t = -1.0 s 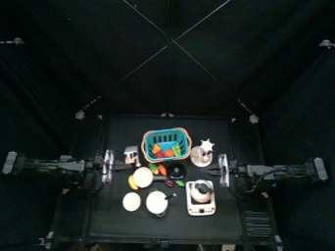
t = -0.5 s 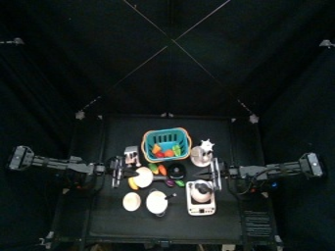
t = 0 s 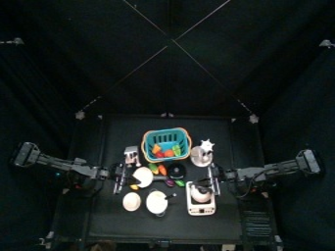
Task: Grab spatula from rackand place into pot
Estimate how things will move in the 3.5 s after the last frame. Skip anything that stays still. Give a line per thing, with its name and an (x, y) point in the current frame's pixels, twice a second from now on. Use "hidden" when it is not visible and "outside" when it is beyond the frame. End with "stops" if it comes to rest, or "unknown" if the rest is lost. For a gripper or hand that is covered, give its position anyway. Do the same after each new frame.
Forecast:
robot's right gripper: (198, 184) (189, 191) (181, 195) (174, 198) stops

